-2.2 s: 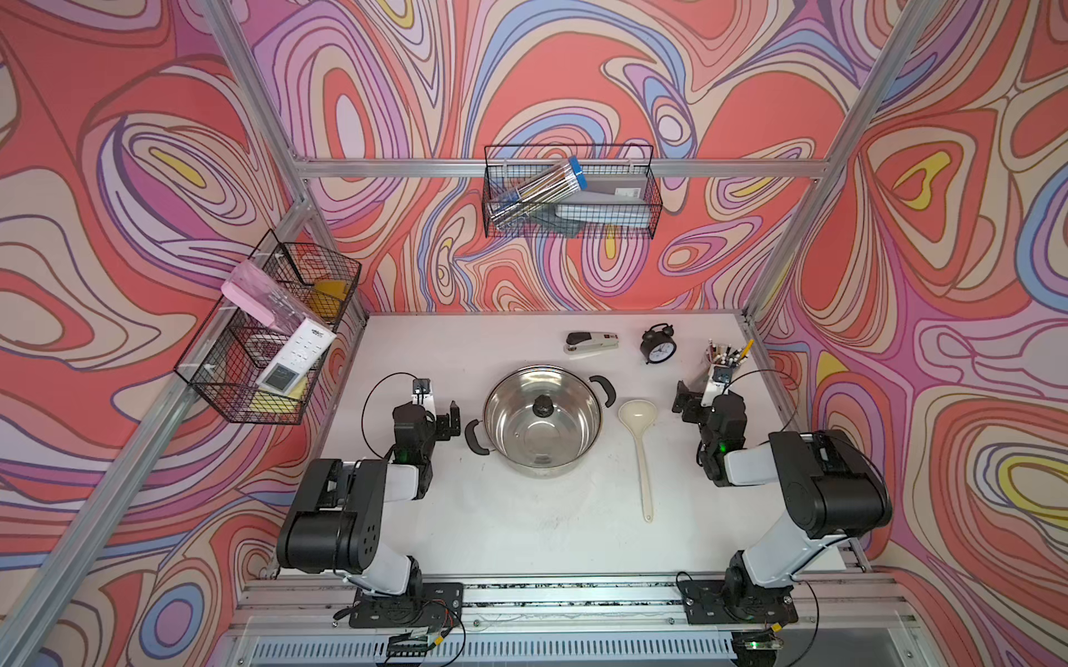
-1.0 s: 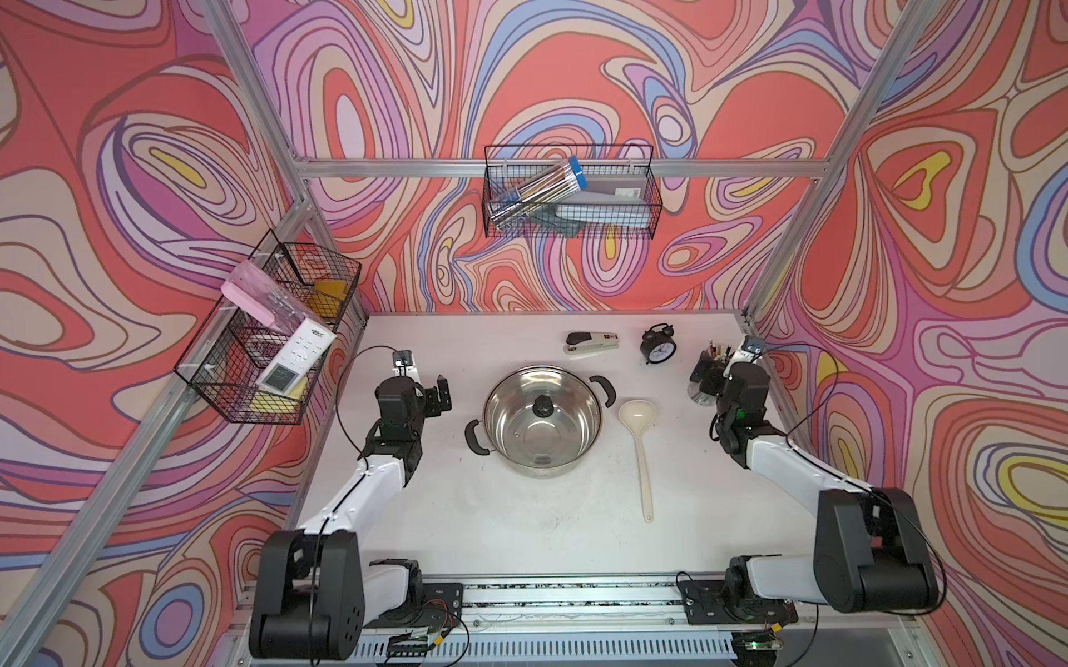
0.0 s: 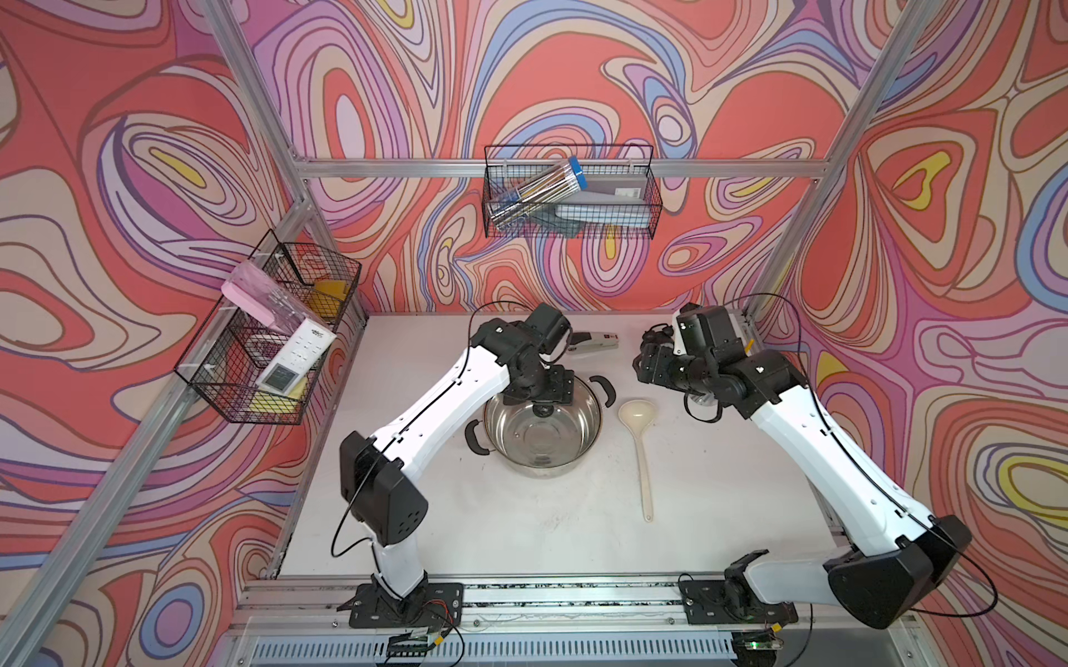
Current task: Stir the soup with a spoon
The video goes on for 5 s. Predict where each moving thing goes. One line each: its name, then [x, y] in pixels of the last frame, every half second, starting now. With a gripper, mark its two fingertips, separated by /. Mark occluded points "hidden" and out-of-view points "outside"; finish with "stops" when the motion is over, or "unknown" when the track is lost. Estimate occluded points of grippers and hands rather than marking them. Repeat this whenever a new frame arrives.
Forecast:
glass pot lid with black knob: [542, 414] [542, 414] [542, 414] [542, 414] [542, 414] [529, 377] [441, 397] [415, 425] [411, 433] stops
robot's left gripper: [527, 399]/[567, 399] [529, 402]/[566, 406] [533, 408]/[564, 412] [533, 408]/[556, 411] [536, 409]/[552, 410] [531, 374]/[548, 374] [417, 387]/[434, 381] [407, 420]/[422, 413] [400, 424]/[414, 417] [400, 432]/[425, 421] [399, 416]/[436, 399]
robot's right gripper: [636, 363]/[671, 372] [645, 377]/[681, 386] [641, 379]/[676, 388] [641, 378]/[676, 387] [640, 381]/[676, 390] [640, 381]/[676, 390] [629, 374]/[664, 383] [618, 377]/[652, 385] [619, 395]/[653, 404] [625, 433]/[657, 441] [635, 467]/[661, 475]

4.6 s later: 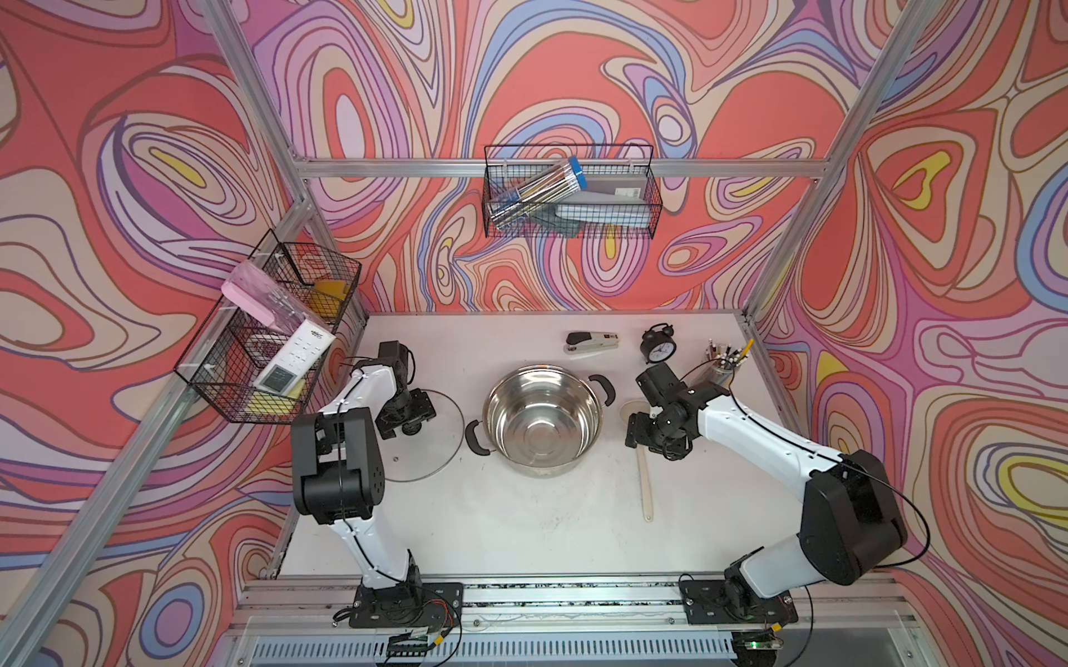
cream ladle spoon: [641, 454] [641, 454] [641, 454] [644, 454] [662, 439] [656, 342] [622, 333] [588, 324] [554, 315] [554, 312] [534, 355]
robot's left gripper: [397, 434]/[427, 419] [409, 418]/[447, 401] [407, 411]/[447, 388] [422, 389]/[455, 367] [433, 369]/[464, 348] [454, 345]/[475, 326] [489, 353]/[510, 340] [510, 347]/[526, 338] [521, 341]/[525, 338] [522, 342]/[523, 341] [502, 370]/[505, 369]
robot's right gripper: [628, 443]/[659, 451] [635, 468]/[660, 475] [635, 470]/[654, 475] [639, 469]/[650, 472] [653, 453]/[661, 454] [641, 361]/[648, 364] [564, 318]/[568, 325] [537, 315]/[540, 323] [532, 321]/[533, 329] [531, 320]/[534, 336] [555, 284]/[583, 311]

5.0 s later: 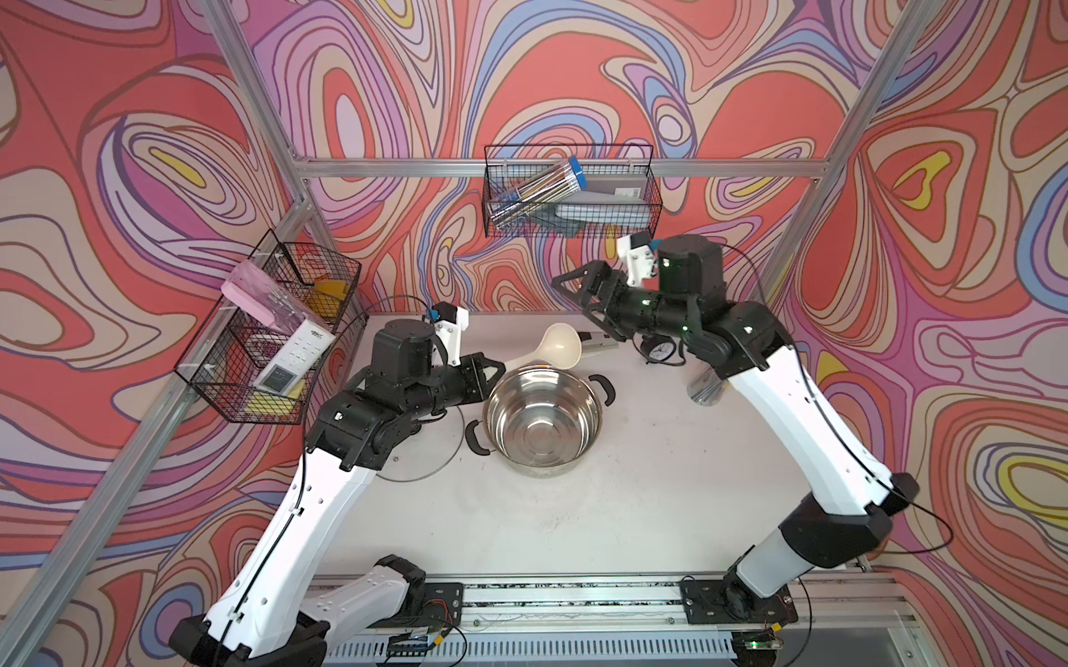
cream ladle spoon: [534, 355] [492, 409] [516, 406] [540, 404] [551, 414] [514, 432] [514, 407] [547, 405] [529, 425] [514, 410] [537, 402]
robot's left gripper: [502, 370]/[505, 369] [484, 412]/[487, 413] [515, 398]/[518, 399] [534, 400]/[537, 400] [548, 416]/[550, 416] [514, 435]/[517, 436] [517, 410]/[520, 411] [551, 406]/[553, 407] [530, 428]/[533, 429] [511, 416]/[514, 417] [538, 400]/[541, 400]
robot's right gripper: [555, 284]/[583, 311] [593, 368]/[638, 367] [605, 374]/[651, 374] [612, 372]/[659, 374] [613, 373]/[659, 374] [598, 378]/[641, 377] stops

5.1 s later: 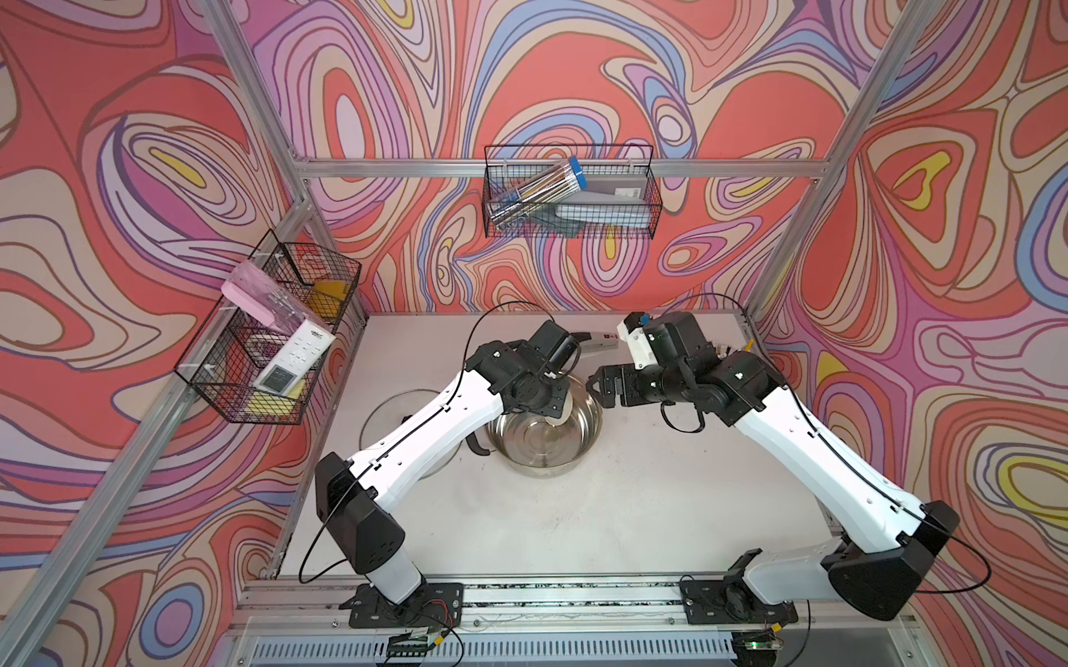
cream ladle spoon: [544, 400] [552, 422] [518, 422] [528, 407] [546, 416] [524, 416] [524, 399] [541, 415] [527, 428] [512, 413] [533, 395]
robot's left gripper: [546, 400]/[548, 400] [552, 422]/[555, 422] [515, 426]/[518, 426] [526, 403]/[529, 404] [550, 409]/[552, 410] [519, 421]/[522, 422] [520, 394]/[523, 395] [546, 406]/[549, 407] [524, 429]/[527, 429] [506, 407]/[509, 408] [524, 388]/[527, 388]
robot's right gripper: [590, 386]/[631, 382] [587, 407]/[625, 397] stops

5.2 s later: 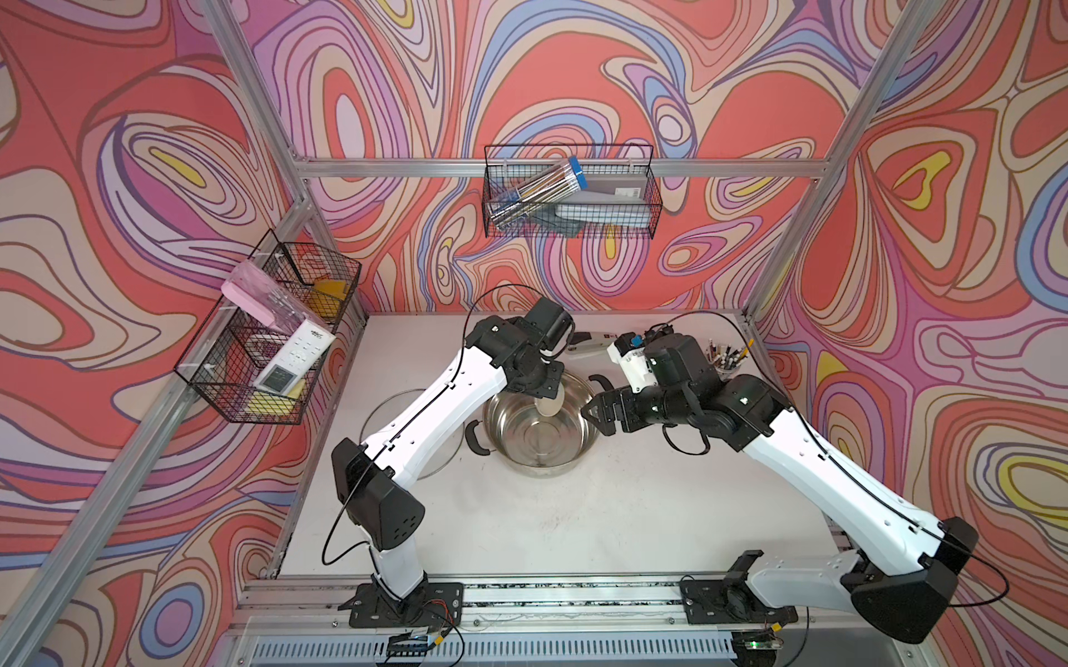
cream ladle spoon: [541, 389] [559, 412] [526, 434] [508, 412] [528, 390] [544, 409] [521, 415] [516, 398] [549, 405] [518, 409] [527, 398]
robot's left gripper: [540, 386]/[543, 386] [558, 408]/[561, 409] [524, 433]/[526, 434] [503, 409]/[506, 409] [527, 383]/[529, 383] [542, 405]/[545, 405] [509, 414]/[512, 415] [512, 385]/[515, 385] [547, 399]/[550, 400] [516, 417]/[518, 417] [515, 390]/[518, 390]

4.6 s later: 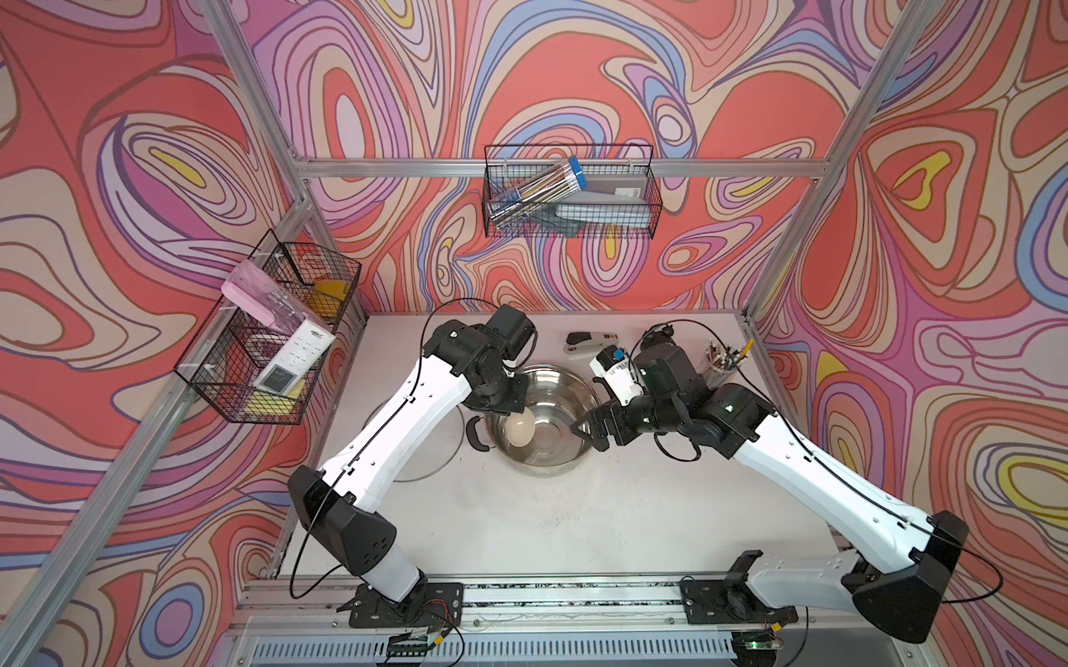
cream ladle spoon: [509, 410] [534, 394] [545, 407] [524, 408] [526, 392] [533, 400] [526, 412] [529, 387] [546, 402] [523, 419] [529, 397]
robot's left gripper: [507, 408]/[510, 408] [525, 388]/[527, 388] [551, 407]/[553, 408] [515, 414]/[518, 414] [522, 385]/[525, 385] [544, 403]/[546, 403] [516, 411]/[519, 412] [526, 382]/[528, 382] [551, 408]/[554, 408] [510, 419]/[513, 420] [509, 394]/[511, 394]
robot's right gripper: [574, 428]/[608, 408] [577, 425]/[611, 402] [570, 424]/[603, 399] [557, 425]/[590, 396] [560, 421]/[597, 395] [563, 418]/[601, 393] [550, 424]/[586, 399] [550, 419]/[587, 395] [558, 418]/[597, 395] stops

